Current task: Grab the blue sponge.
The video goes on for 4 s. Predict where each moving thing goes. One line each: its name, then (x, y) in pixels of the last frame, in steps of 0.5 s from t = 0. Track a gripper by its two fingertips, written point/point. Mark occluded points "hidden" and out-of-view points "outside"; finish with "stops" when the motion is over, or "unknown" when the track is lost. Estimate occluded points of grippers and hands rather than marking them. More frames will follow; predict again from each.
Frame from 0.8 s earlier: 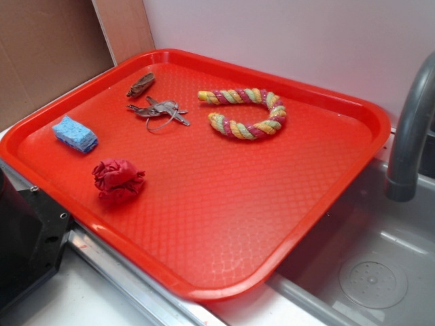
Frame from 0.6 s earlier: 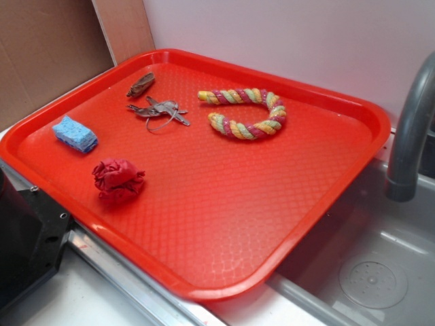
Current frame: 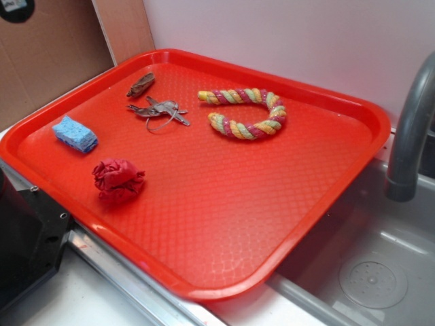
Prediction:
blue sponge: (75, 134) (75, 134) (75, 134) (75, 134) (75, 134) (80, 128) (82, 127) (96, 80) (104, 38)
robot's right gripper: outside/(26, 15) (52, 19)/(35, 48) (73, 51)/(32, 78) (77, 87)/(38, 110) (99, 117)/(63, 139) (93, 128)/(66, 145) (89, 132)/(71, 142) (100, 90)/(90, 100) (104, 48)/(108, 57)

